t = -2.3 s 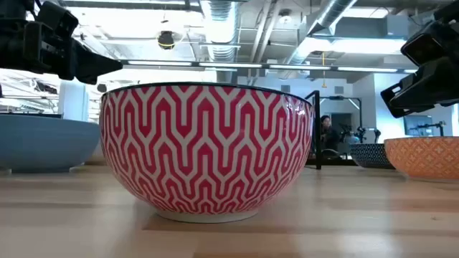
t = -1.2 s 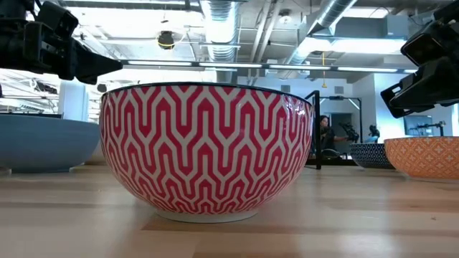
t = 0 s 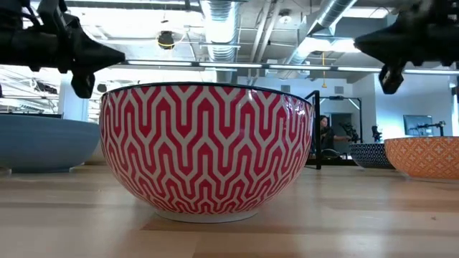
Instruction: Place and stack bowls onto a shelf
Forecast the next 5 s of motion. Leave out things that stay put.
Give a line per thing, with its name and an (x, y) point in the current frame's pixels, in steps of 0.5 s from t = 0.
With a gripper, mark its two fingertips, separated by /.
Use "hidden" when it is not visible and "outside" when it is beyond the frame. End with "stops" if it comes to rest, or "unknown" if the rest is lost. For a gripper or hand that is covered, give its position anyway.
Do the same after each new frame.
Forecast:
dark blue patterned bowl: (377, 156) (377, 156) (377, 156) (377, 156) (377, 156) (376, 156) (370, 142) (355, 108) (335, 76) (301, 69) (274, 83)
robot's left gripper: (124, 60)/(124, 60) (129, 52)/(128, 46) (141, 40)/(142, 31) (144, 28)/(145, 19) (148, 37)/(149, 28) (151, 44)/(152, 35) (151, 46)/(153, 37) (151, 47)/(153, 38) stops
robot's right gripper: (348, 44)/(347, 49) (344, 53)/(343, 58) (328, 21)/(328, 25) (373, 81)/(380, 82) (387, 130)/(406, 126) (401, 157)/(416, 156) (399, 145)/(401, 145) (375, 101)/(377, 102) (345, 78)/(346, 79) (304, 69)/(306, 70) (285, 86)/(286, 86)

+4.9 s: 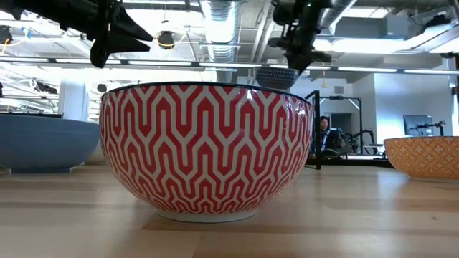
dark blue patterned bowl: (276, 78) (268, 94) stops
robot's left gripper: (150, 48)/(153, 41) (149, 51)/(152, 43) (149, 51)/(152, 43) (148, 49)/(149, 41) (151, 50)/(151, 41) (167, 20)/(166, 7) (200, 17)/outside (170, 35)/(183, 18) (147, 7)/outside outside (148, 86)/(173, 47)
robot's right gripper: (288, 83)/(290, 83) (282, 100)/(283, 100) (282, 100)/(286, 101) (281, 85)/(291, 87) (294, 56)/(305, 59) (323, 33)/(334, 42) (386, 8)/(391, 26) (384, 3)/(390, 24) outside outside outside

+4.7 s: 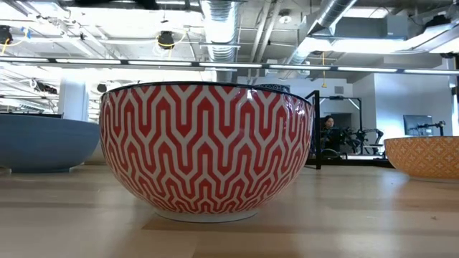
red and white patterned bowl: (207, 148) (207, 148) (207, 148) (207, 148) (200, 89) hidden hidden (221, 1) (220, 3) (222, 4) (216, 4)
robot's left gripper: (163, 17)/outside (152, 78)/(178, 38) (146, 123)/(173, 101) (158, 145)/(173, 137) (164, 149)/(164, 149) (207, 17)/(207, 17) outside outside (206, 7)/(206, 7) stops
robot's right gripper: outside outside outside/(342, 0) outside/(339, 3) outside/(338, 7) outside outside outside outside/(255, 3) outside outside

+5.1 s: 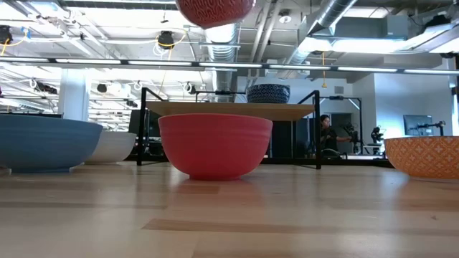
red and white patterned bowl: (214, 4) (217, 0) (226, 1) (235, 1) (249, 11) (263, 41) (268, 70) (269, 84) (269, 87) stops
robot's left gripper: (203, 4)/(203, 4) outside outside outside outside (223, 3)/outside (222, 31)/(231, 25) (220, 33)/(229, 28) (220, 33)/(229, 27) (226, 19)/(235, 11) (310, 14)/outside
robot's right gripper: outside outside outside/(251, 5) (249, 12)/(252, 19) (253, 24)/(254, 25) (269, 51)/(270, 51) (277, 80)/(278, 81) (276, 94)/(277, 94) (274, 86)/(279, 89) (300, 48)/(308, 55) (348, 26)/(357, 37)

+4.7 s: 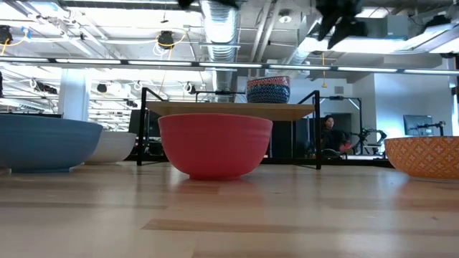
robot's left gripper: (246, 7)/outside (344, 37)/(360, 18) (386, 107)/(404, 96) (376, 132)/(395, 124) (393, 132)/(413, 121) outside outside outside outside outside outside
robot's right gripper: (320, 41)/(328, 50) (357, 16)/(365, 28) (385, 29)/(392, 38) (392, 27)/(397, 36) (392, 26)/(398, 36) (395, 22)/(401, 32) stops

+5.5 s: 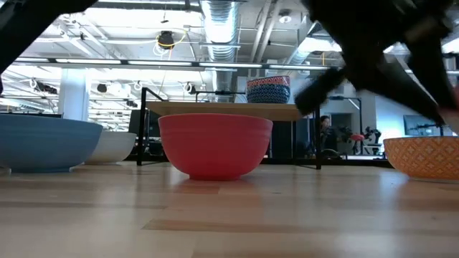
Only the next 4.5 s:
black and white floral bowl: (458, 116) (344, 22) (291, 3) (270, 1) (272, 2) (277, 2) (277, 8) (273, 37) (272, 70) (272, 78)
robot's left gripper: (454, 111)/(455, 110) (302, 10)/(302, 10) outside outside outside outside outside outside outside outside
robot's right gripper: (402, 12)/(405, 24) outside outside outside outside (281, 4)/(283, 5) (275, 7)/(276, 8) (275, 52)/(276, 52) (278, 75)/(279, 76) (278, 86)/(279, 86)

